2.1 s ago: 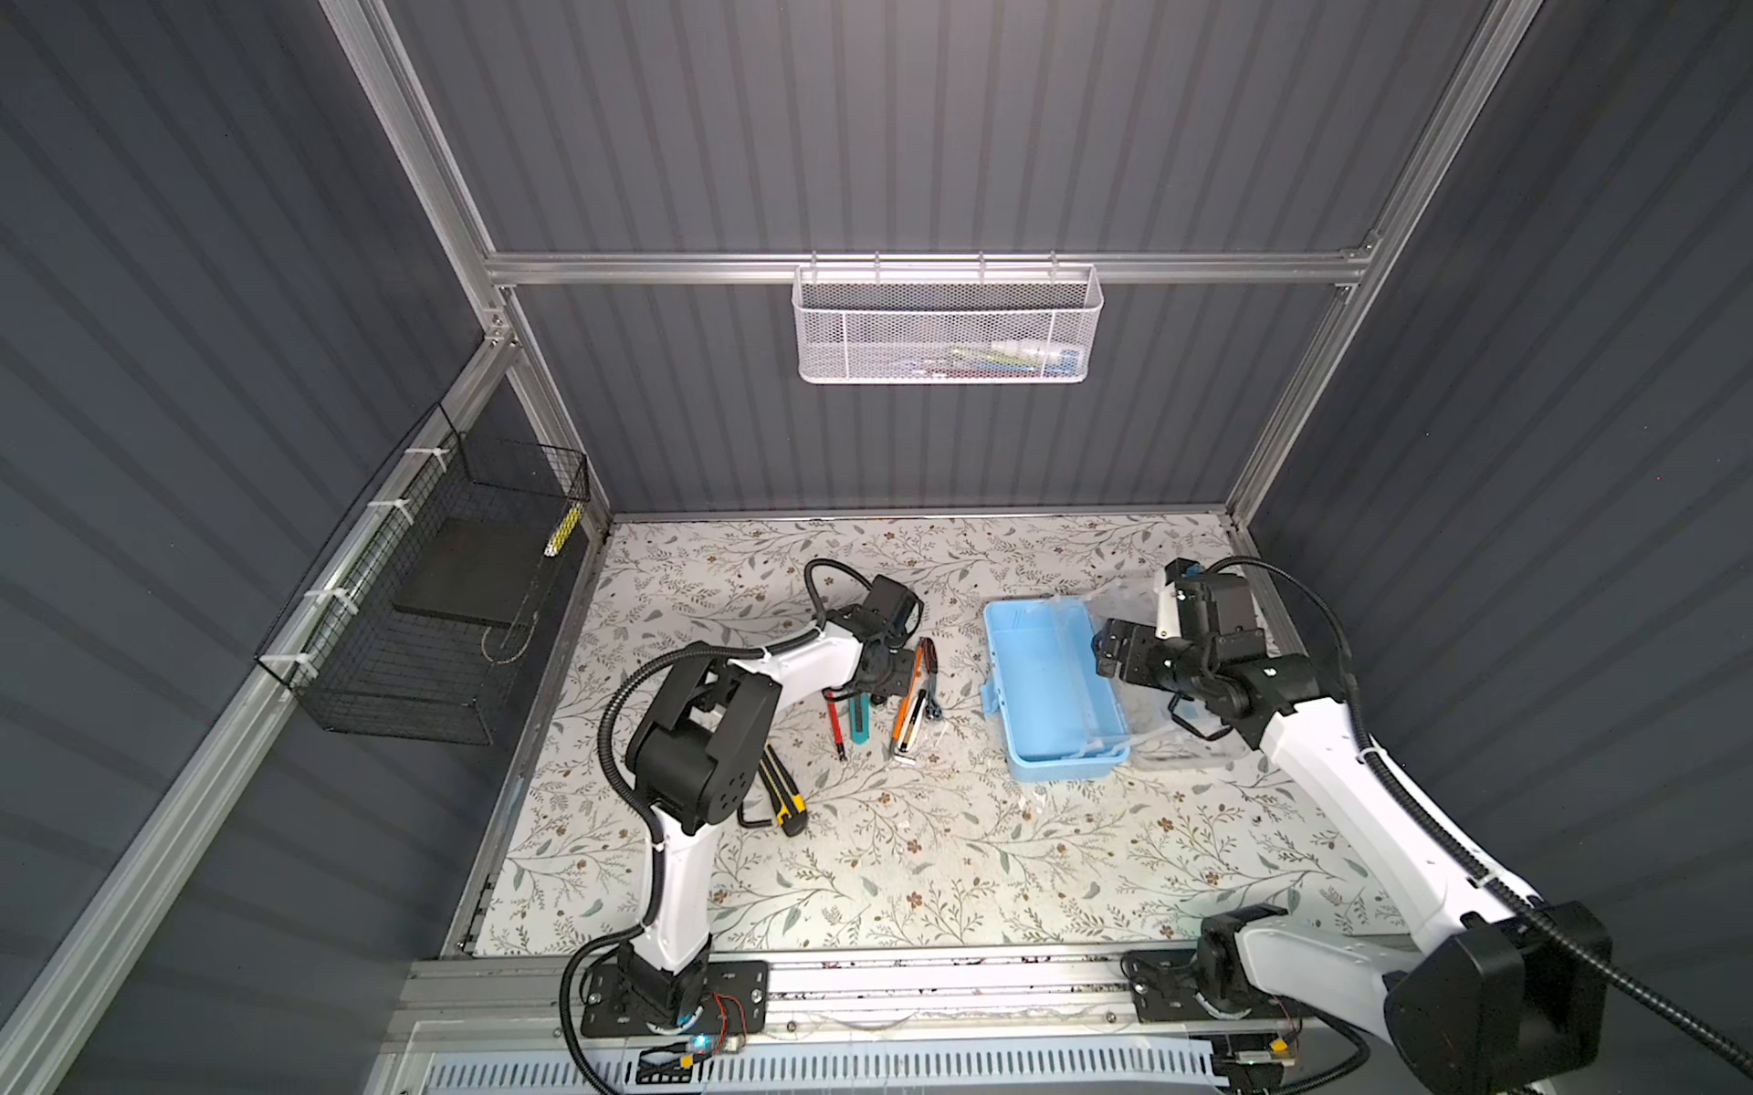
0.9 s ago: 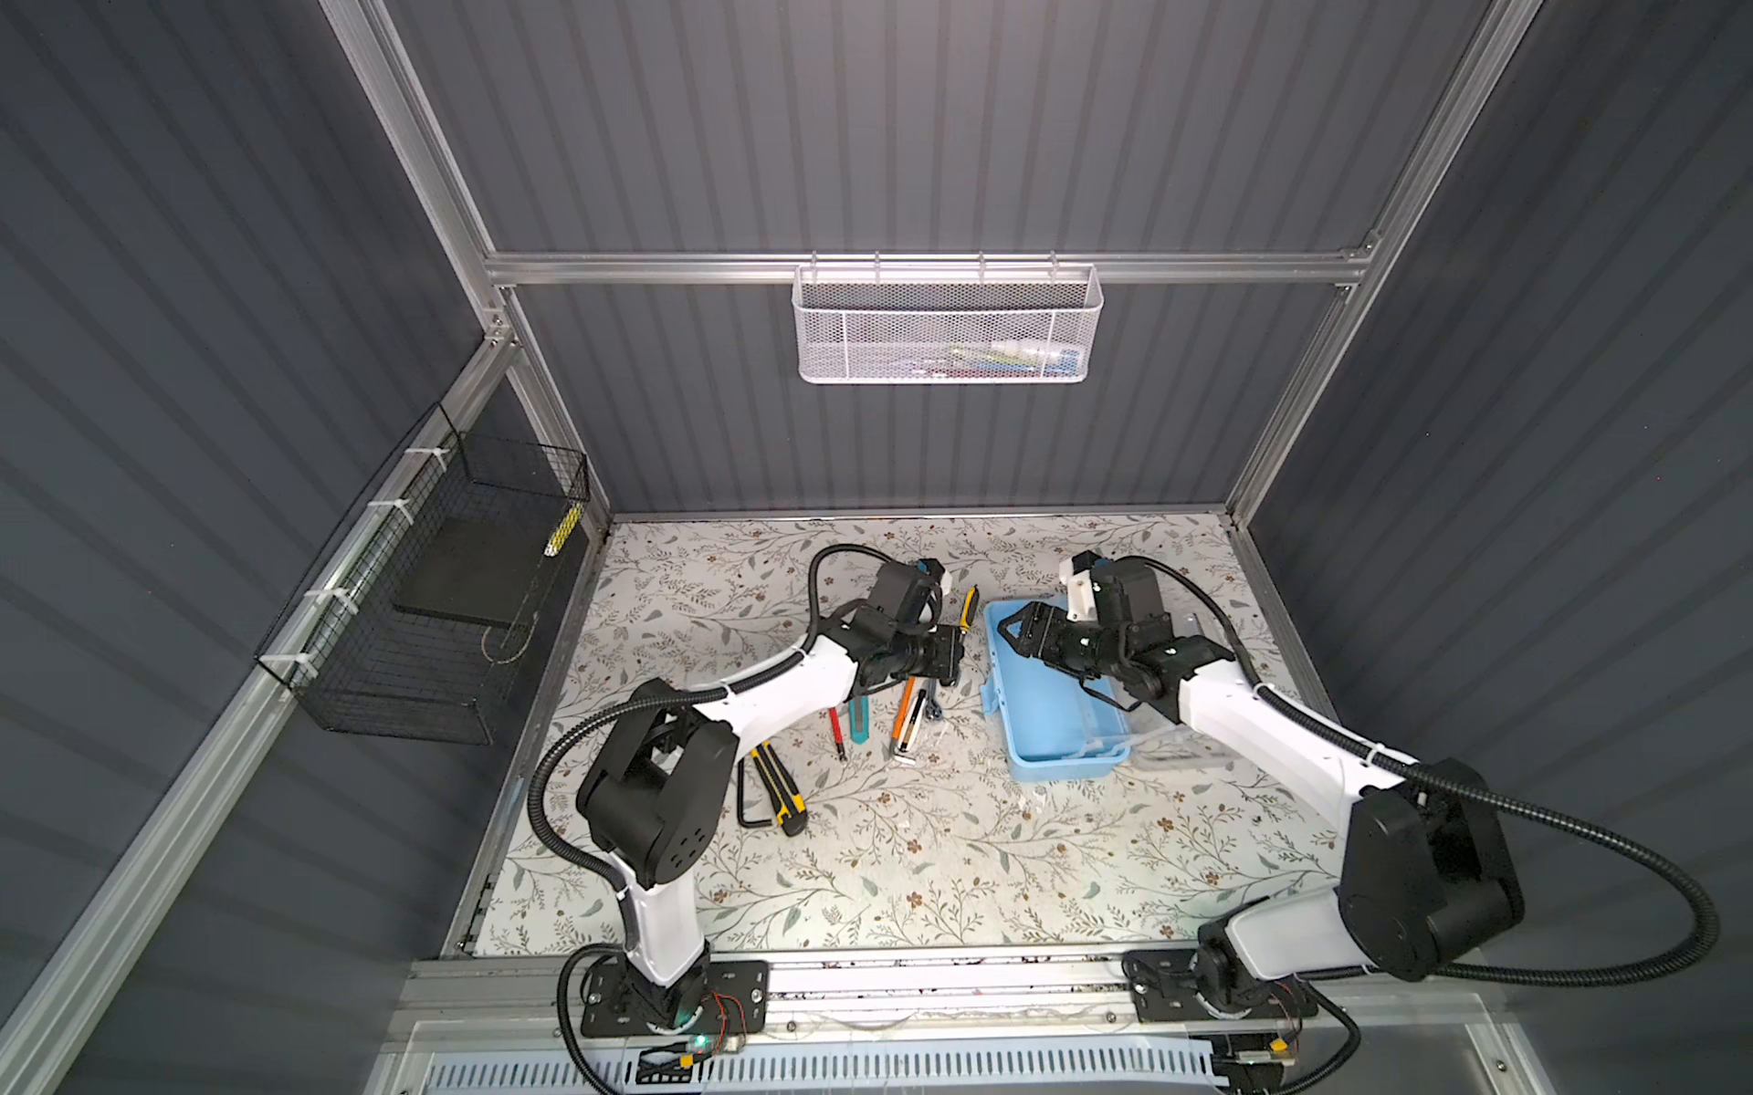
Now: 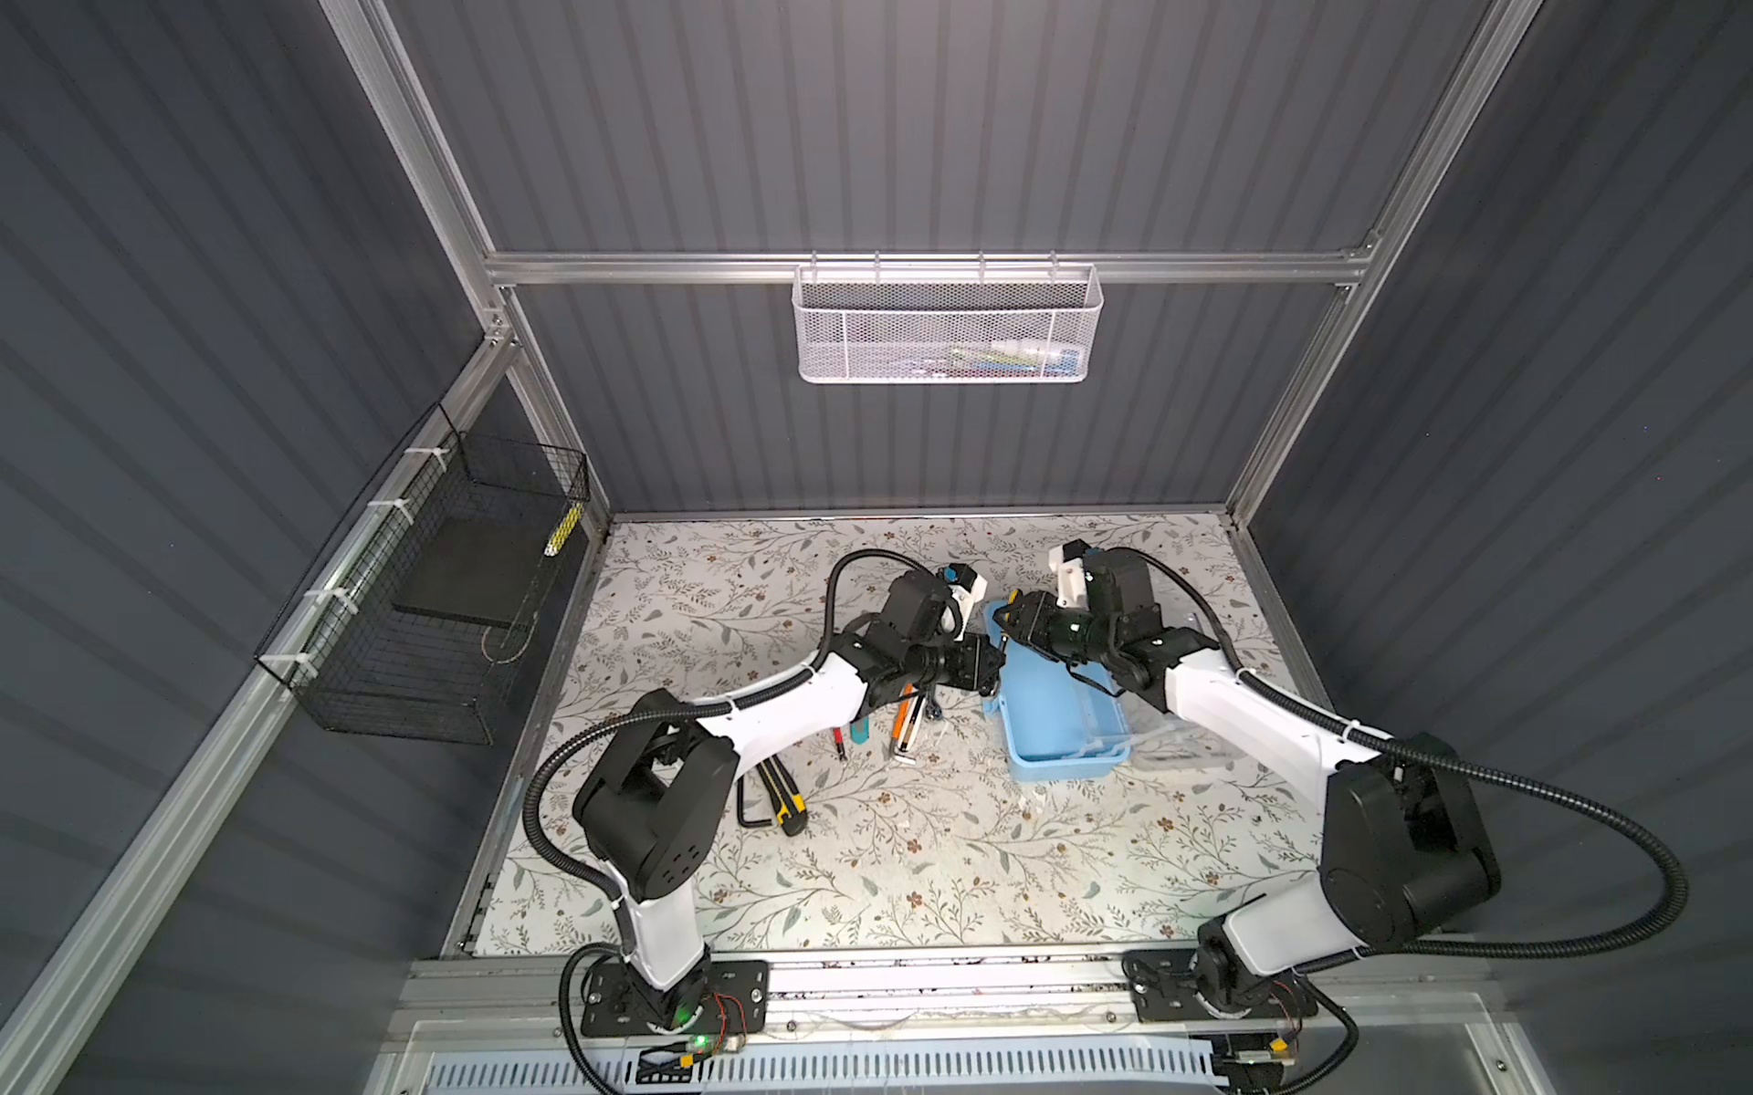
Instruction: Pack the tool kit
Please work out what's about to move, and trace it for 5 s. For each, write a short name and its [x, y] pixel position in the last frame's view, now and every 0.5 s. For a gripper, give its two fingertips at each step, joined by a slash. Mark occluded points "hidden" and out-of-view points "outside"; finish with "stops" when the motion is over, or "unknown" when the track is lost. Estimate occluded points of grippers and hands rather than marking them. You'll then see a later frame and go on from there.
yellow-handled ratchet: [1005, 638] [1024, 639] [1063, 643] [1140, 659] [1167, 658] [1163, 654] [1154, 650] stops
robot's left gripper: [1000, 660]/[1004, 660] [1001, 657]/[1009, 659] [952, 644]/[996, 647] [910, 654]/[957, 656] [908, 659]/[955, 661] [908, 662]/[955, 664] [909, 665]/[955, 667] [912, 669]/[958, 671] [913, 670]/[958, 672] [910, 676]/[953, 677] [921, 683]/[951, 684]
robot's right gripper: [996, 612]/[1008, 618] [1001, 615]/[1008, 618] [1060, 615]/[1068, 618] [1146, 629]/[1157, 631] [1163, 624]/[1174, 624] [1151, 622]/[1161, 622] [1135, 623]/[1145, 623] [1124, 621]/[1142, 621] [1126, 624]/[1150, 627] [1124, 613]/[1164, 619] [1138, 603]/[1186, 612]

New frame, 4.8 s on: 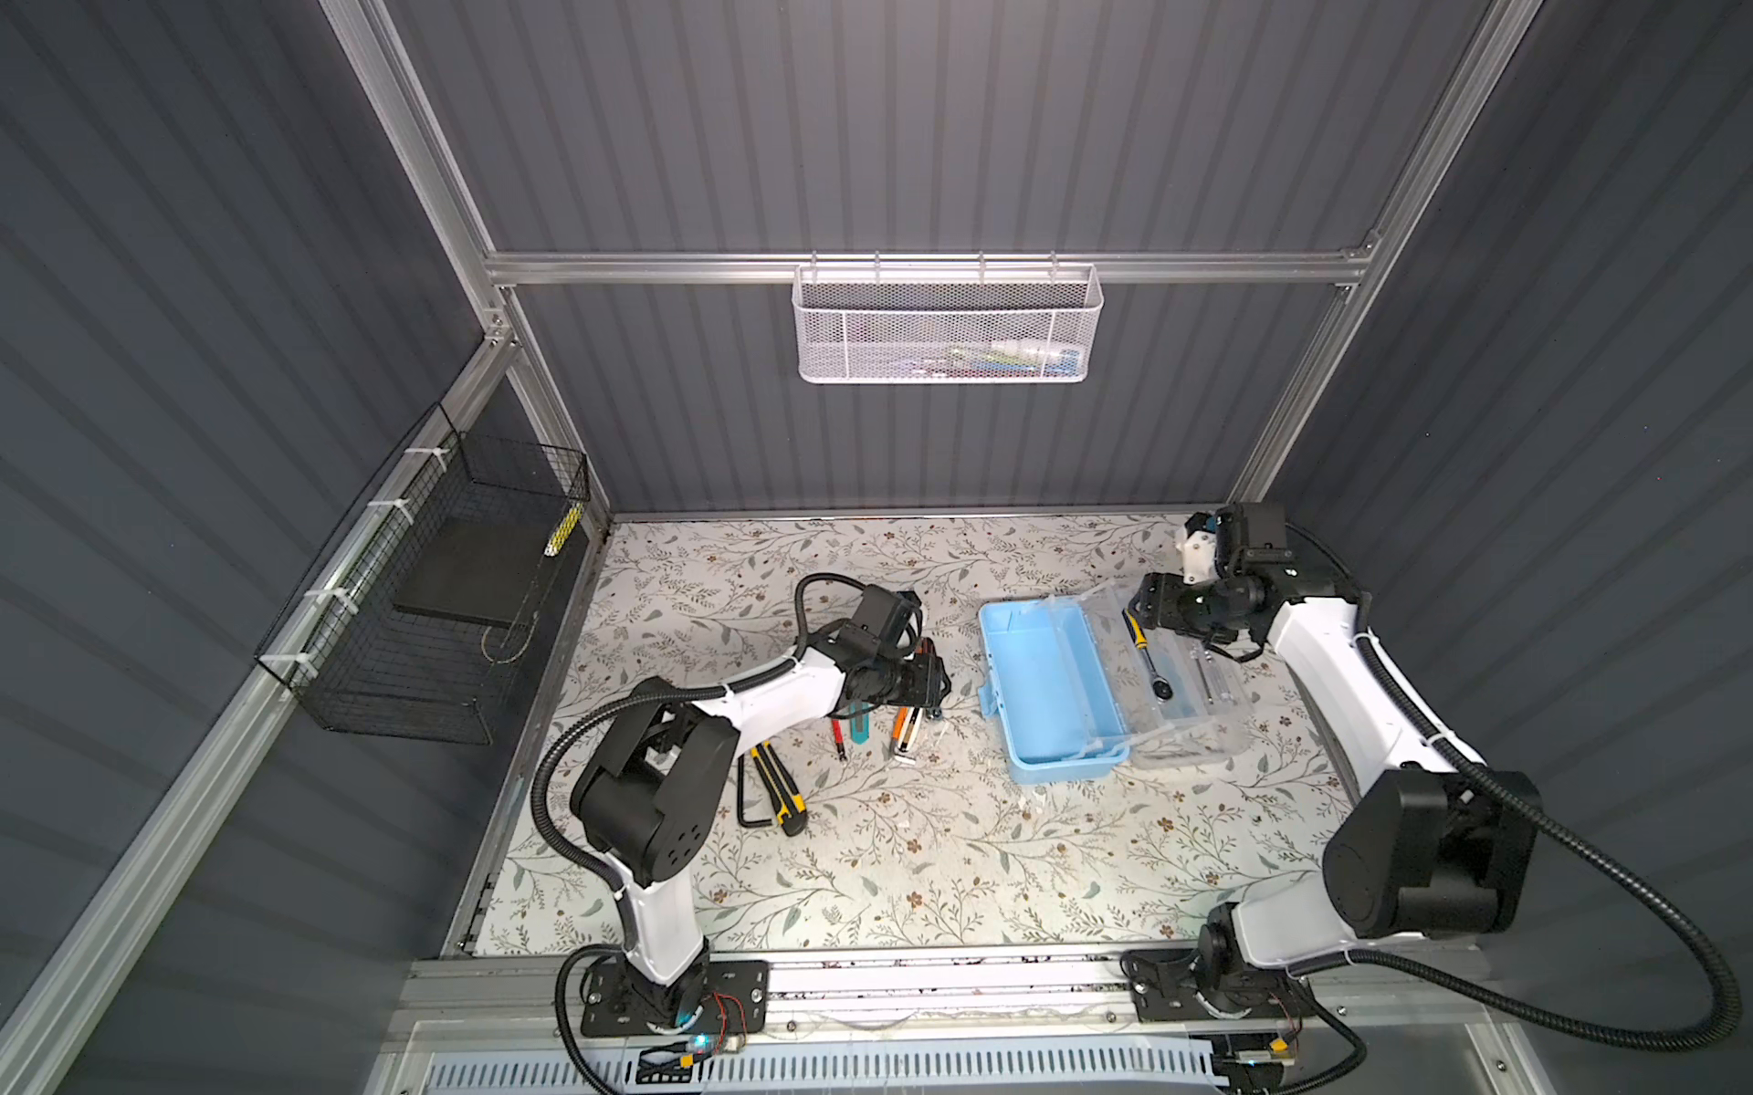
red and black ratchet: [931, 679] [931, 679] [931, 679] [931, 679] [931, 679] [942, 671] [975, 627] [999, 627] [1021, 627] [1034, 628] [1052, 630]
robot's left gripper: [914, 686]/[948, 688] [924, 682]/[951, 683] [932, 677]/[951, 678] [929, 681]/[947, 682] [932, 686]/[942, 686] [948, 678]/[952, 678] [981, 636]/[984, 636] [1010, 637]/[1013, 637] [1026, 635]/[1030, 635] [1033, 635]/[1036, 635] [1005, 646]/[1043, 648]
robot's right gripper: [1133, 603]/[1179, 611] [1145, 601]/[1194, 610] [1145, 605]/[1195, 614] [1149, 604]/[1200, 613] [1149, 604]/[1201, 613] [1143, 609]/[1185, 620] [1068, 609]/[1102, 620] [1020, 605]/[1049, 616] [1007, 606]/[1031, 616] [1012, 604]/[1021, 608] [1042, 607]/[1052, 611]

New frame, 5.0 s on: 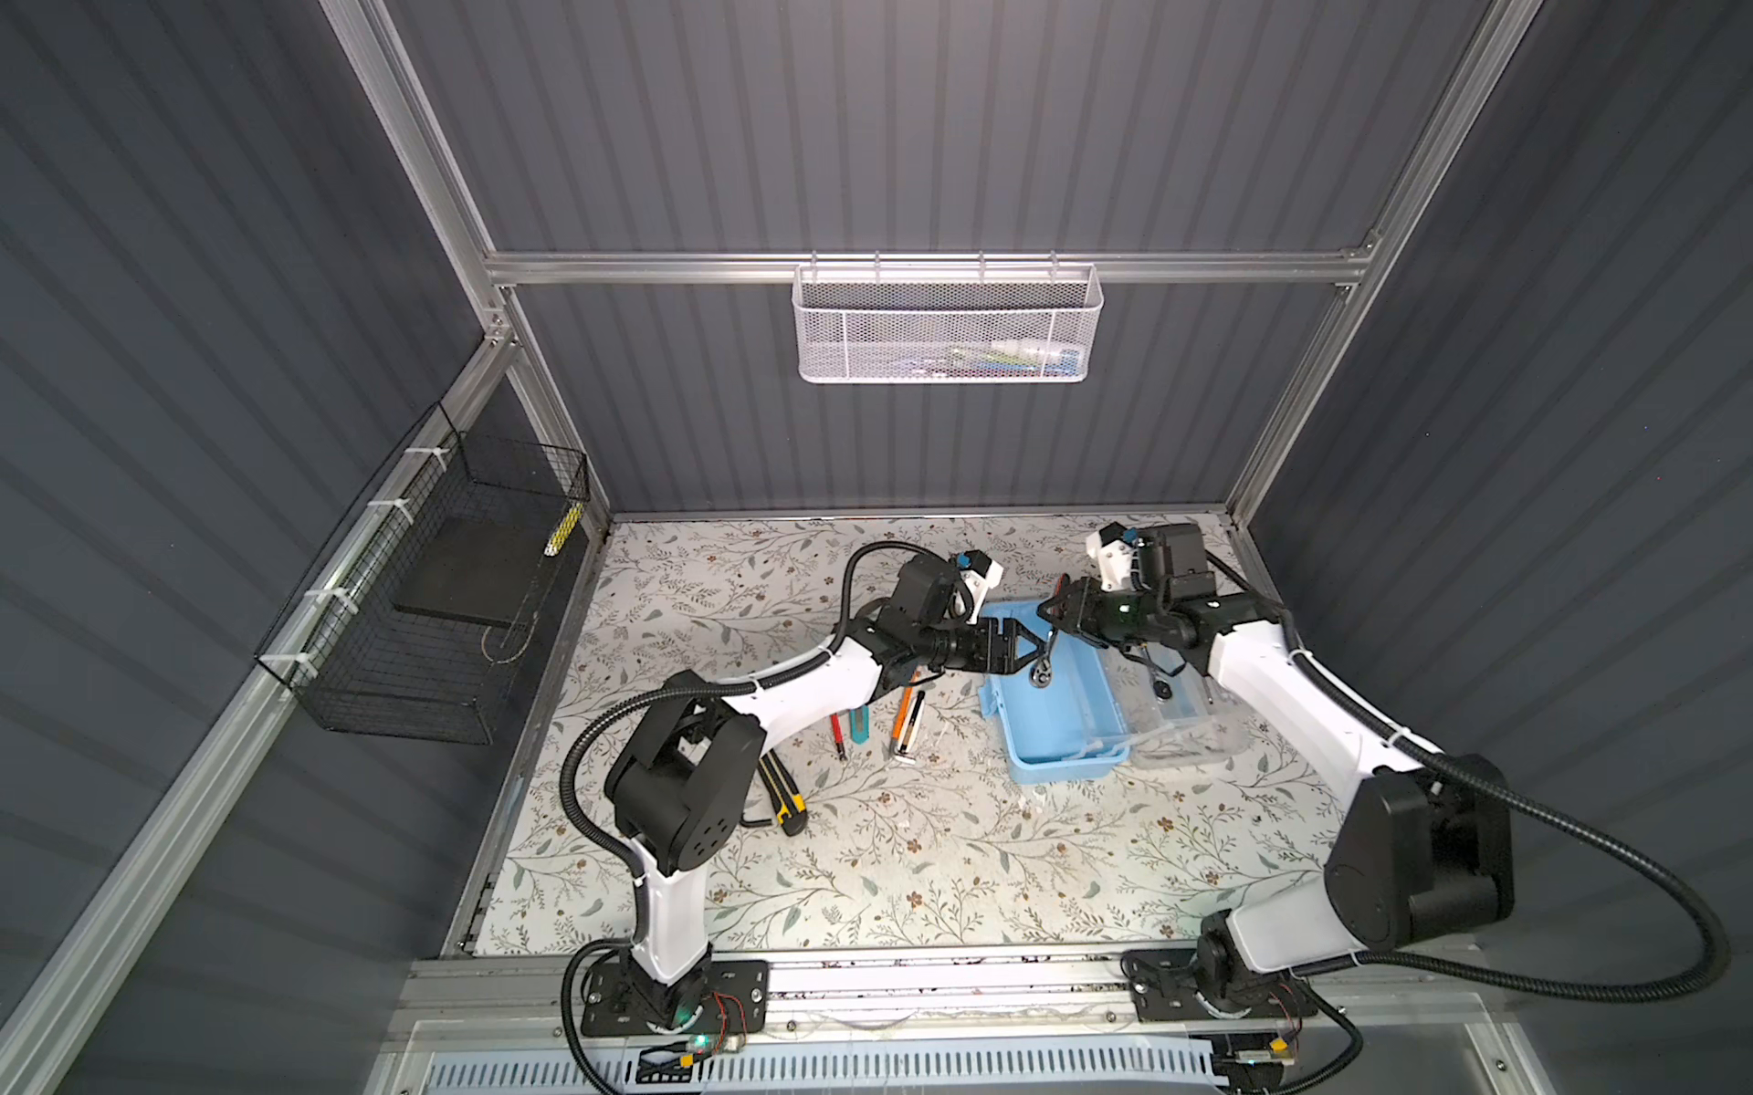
red and black ratchet: [1052, 630] [1153, 621] [1178, 641] [1170, 649] stops
robot's left gripper: [1005, 646]/[1043, 648] [952, 644]/[994, 642] [947, 656]/[989, 655] [945, 659]/[987, 658] [944, 661]/[986, 659] [942, 665]/[984, 664] [933, 671]/[976, 669] [904, 680]/[951, 677] [880, 687]/[936, 683] [888, 688]/[927, 690] [901, 710]/[937, 715]
robot's right gripper: [1042, 607]/[1052, 611] [1138, 591]/[1152, 593] [1160, 614]/[1175, 613] [1153, 625]/[1168, 623] [1149, 625]/[1164, 623] [1141, 619]/[1168, 616] [1130, 612]/[1190, 612] [1130, 608]/[1199, 613] [1127, 615]/[1195, 627] [1106, 614]/[1171, 627] [1107, 614]/[1171, 626]

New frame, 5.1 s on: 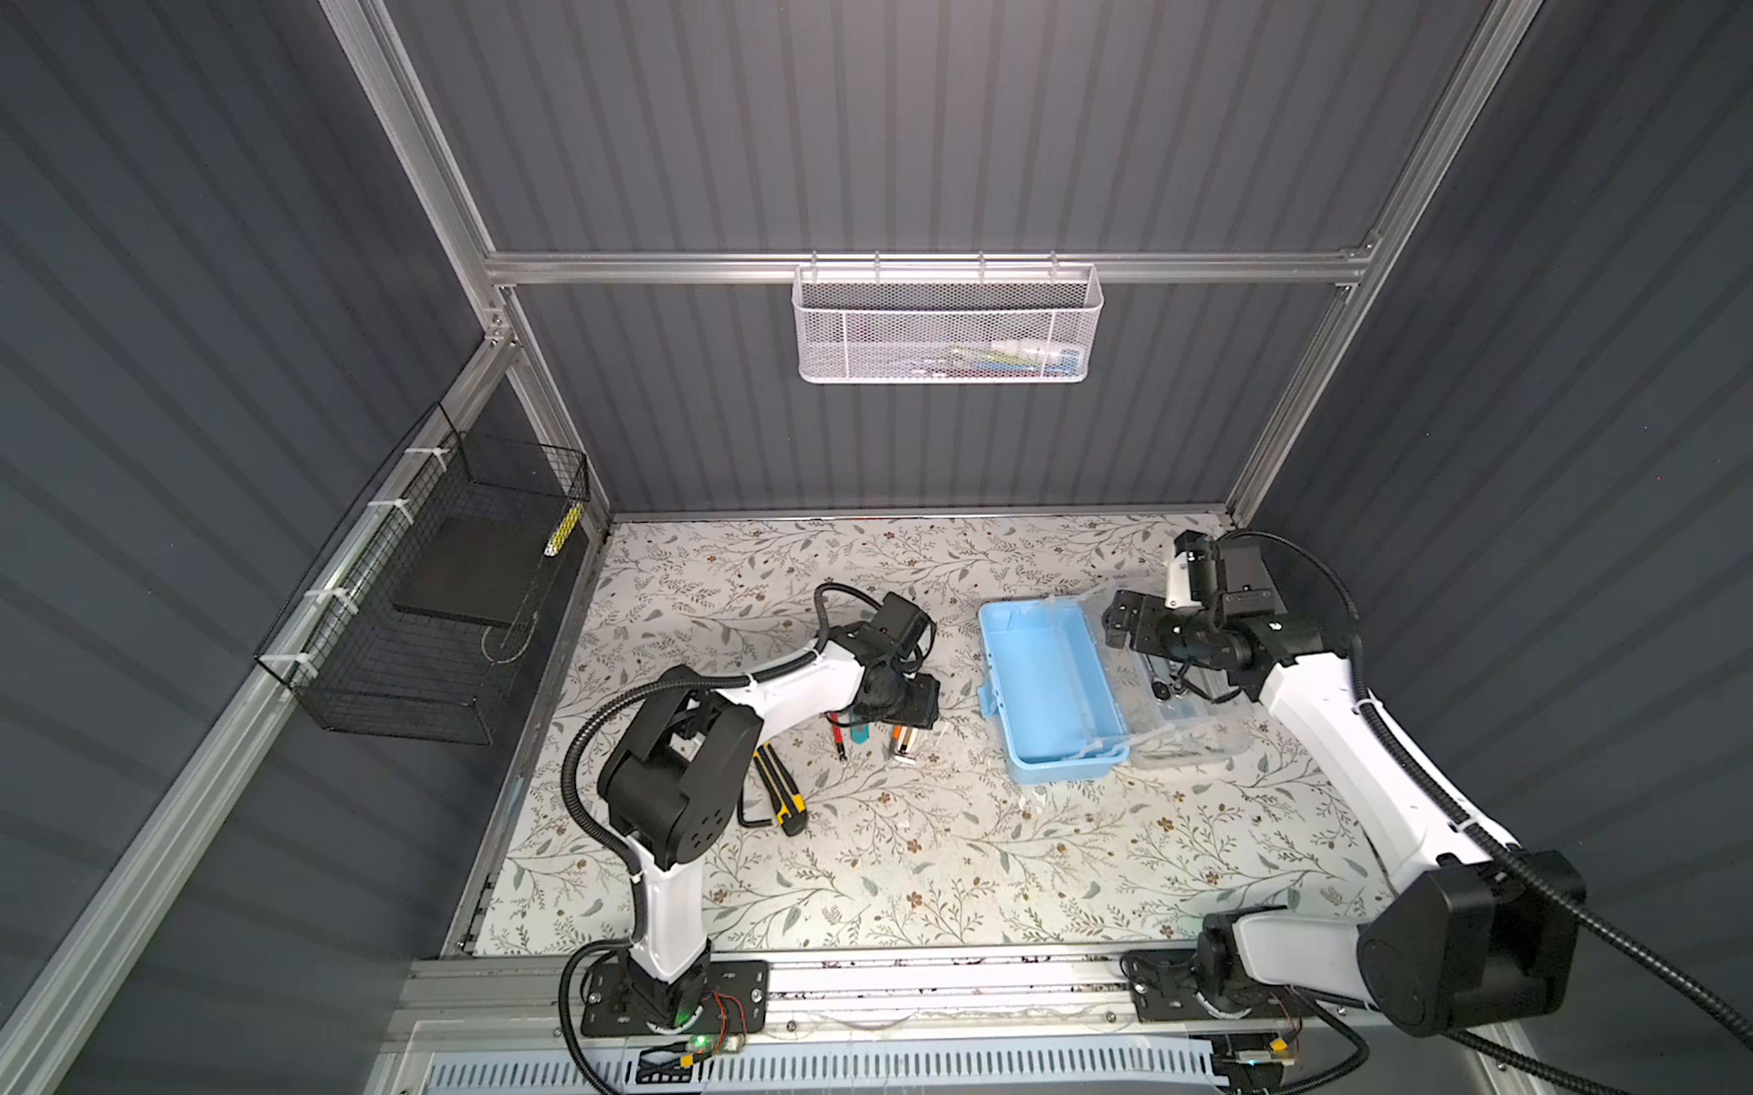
slim black and white tool: [915, 723] [915, 723] [915, 723] [915, 723] [916, 723] [926, 712] [952, 688] [982, 670] [1004, 661] [1011, 658] [1035, 651]
robot's left gripper: [900, 712]/[936, 717] [905, 722]/[936, 727] [909, 722]/[934, 728] [909, 723]/[932, 730] [909, 726]/[923, 731] [922, 722]/[935, 726] [948, 684]/[962, 687] [979, 666]/[992, 668] [999, 657]/[1012, 659] [1004, 659]/[1017, 661] [973, 649]/[1024, 654]
robot's right gripper: [1107, 614]/[1171, 626] [1109, 614]/[1174, 627] [1110, 618]/[1176, 631] [1114, 616]/[1180, 629] [1114, 619]/[1181, 632] [1106, 616]/[1162, 630] [1051, 623]/[1085, 632] [1005, 638]/[1032, 645] [996, 628]/[1015, 634] [997, 629]/[1003, 631] [1017, 623]/[1021, 624]

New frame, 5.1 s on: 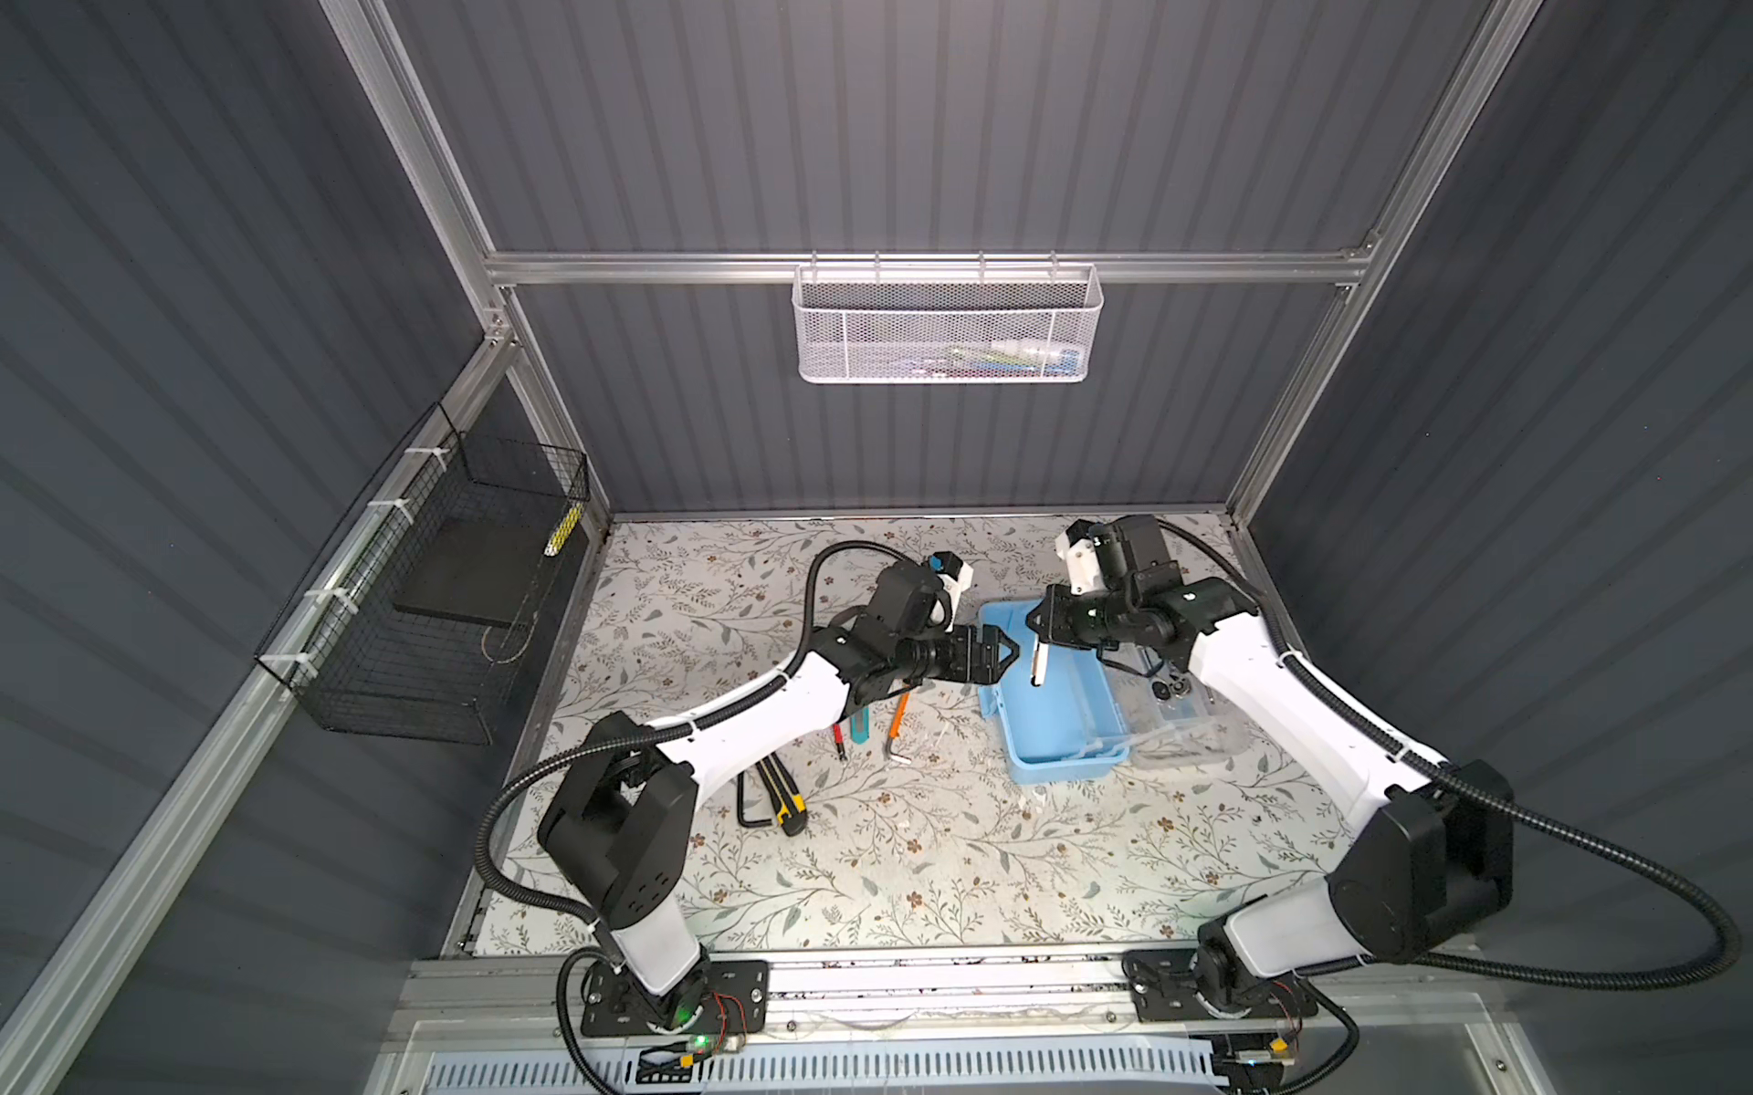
slim black and white tool: [1044, 649] [1106, 654] [1120, 662] stops
teal utility knife: [860, 706] [860, 706] [860, 706] [860, 706] [860, 706] [860, 706] [860, 706] [865, 700] [873, 689] [918, 671] [959, 662]
robot's left gripper: [961, 645]/[1014, 650] [896, 659]/[951, 660] [880, 664]/[937, 665] [880, 666]/[937, 667] [868, 671]/[927, 672] [839, 693]/[898, 691] [841, 705]/[883, 706] [850, 702]/[869, 704] [858, 698]/[875, 699] [905, 673]/[922, 675] [945, 661]/[962, 663]
robot's right gripper: [1029, 618]/[1033, 618] [1094, 627]/[1099, 627] [1106, 640]/[1114, 638] [1096, 645]/[1122, 637] [1091, 645]/[1115, 640] [1059, 634]/[1111, 628] [1060, 627]/[1123, 624] [1065, 629]/[1133, 629] [1053, 625]/[1114, 630] [1016, 625]/[1058, 636] [983, 617]/[1018, 628]

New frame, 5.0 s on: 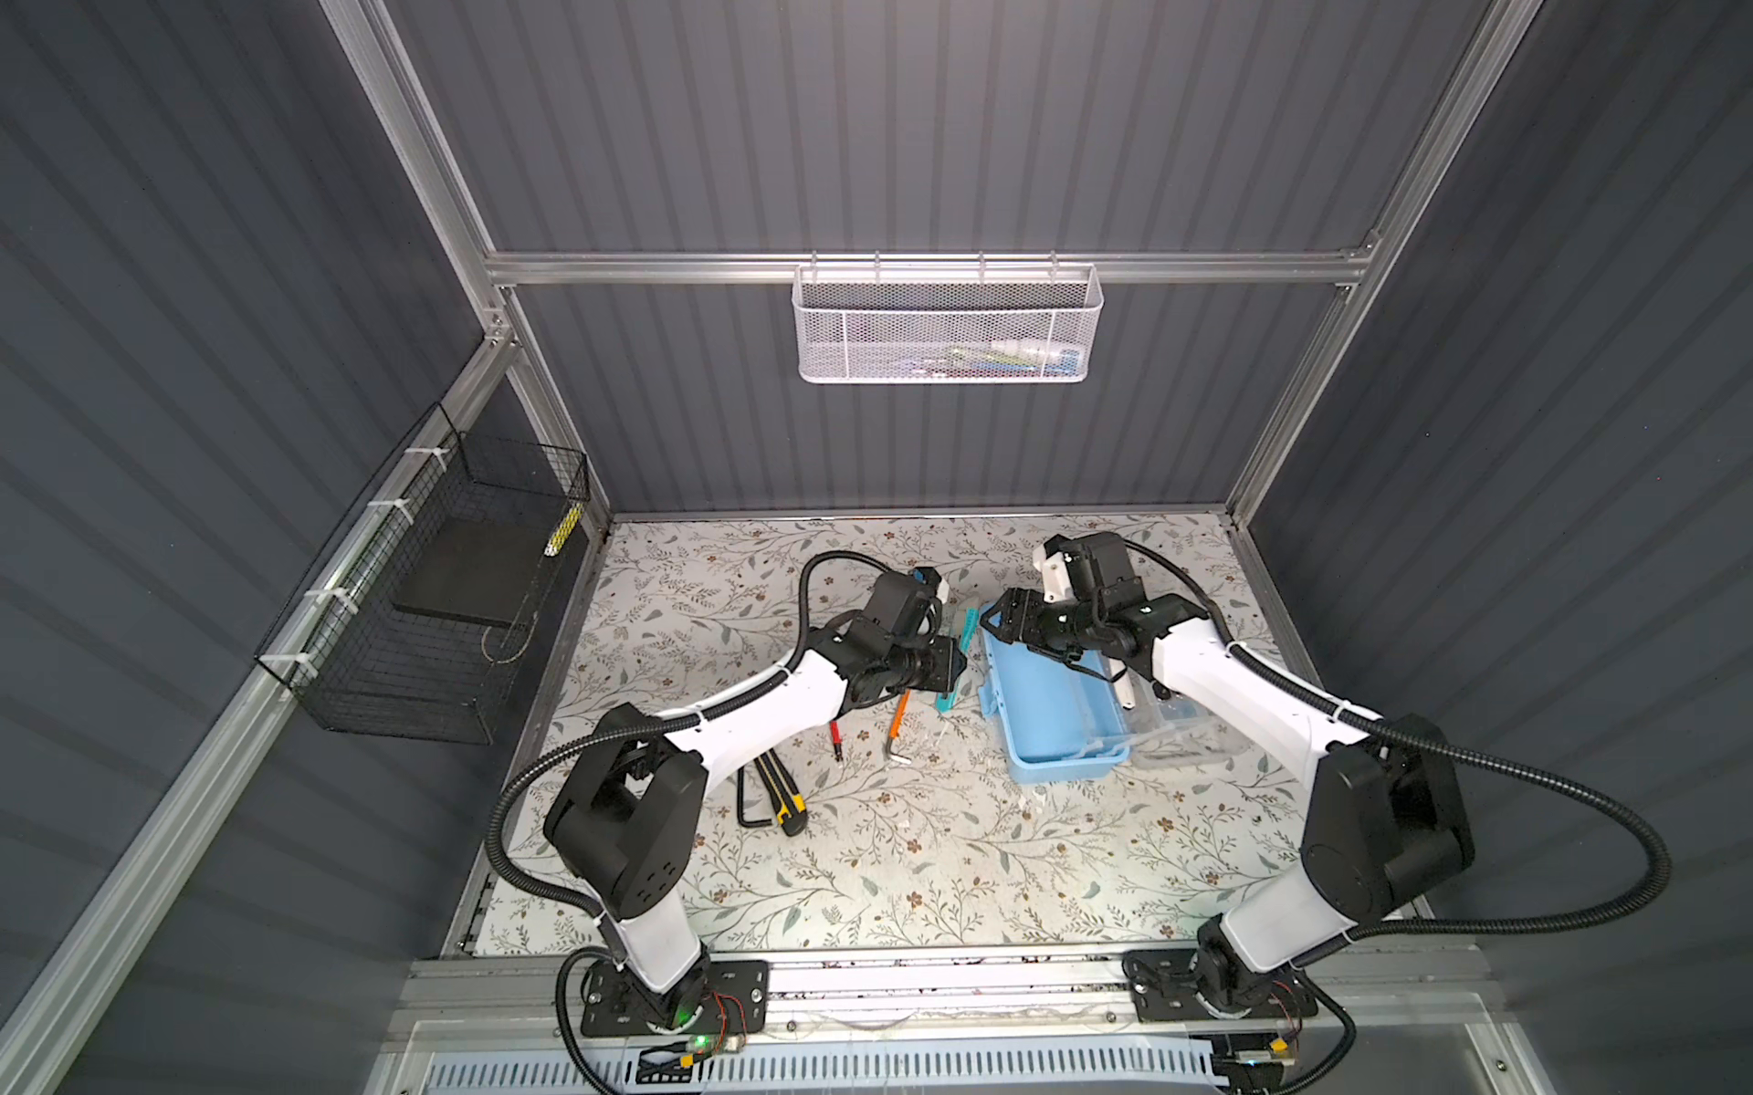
teal utility knife: [959, 662] [975, 662] [987, 658] [1033, 655] [1074, 660] [1112, 668] [1107, 677] stops
robot's left gripper: [945, 661]/[962, 663] [966, 660]/[981, 662] [981, 656]/[996, 657] [959, 658]/[1000, 660] [917, 658]/[961, 656] [912, 666]/[956, 664] [910, 669]/[955, 667] [909, 670]/[954, 669] [900, 673]/[949, 672] [854, 697]/[917, 692] [784, 753]/[852, 735]
robot's right gripper: [983, 617]/[1018, 628] [975, 610]/[1005, 620] [976, 610]/[988, 614] [1012, 614]/[1019, 615] [1084, 603]/[1093, 603] [1095, 633]/[1104, 632] [1089, 642]/[1105, 638] [1086, 644]/[1106, 639] [1084, 647]/[1108, 641] [1067, 633]/[1122, 625] [1057, 617]/[1125, 610]

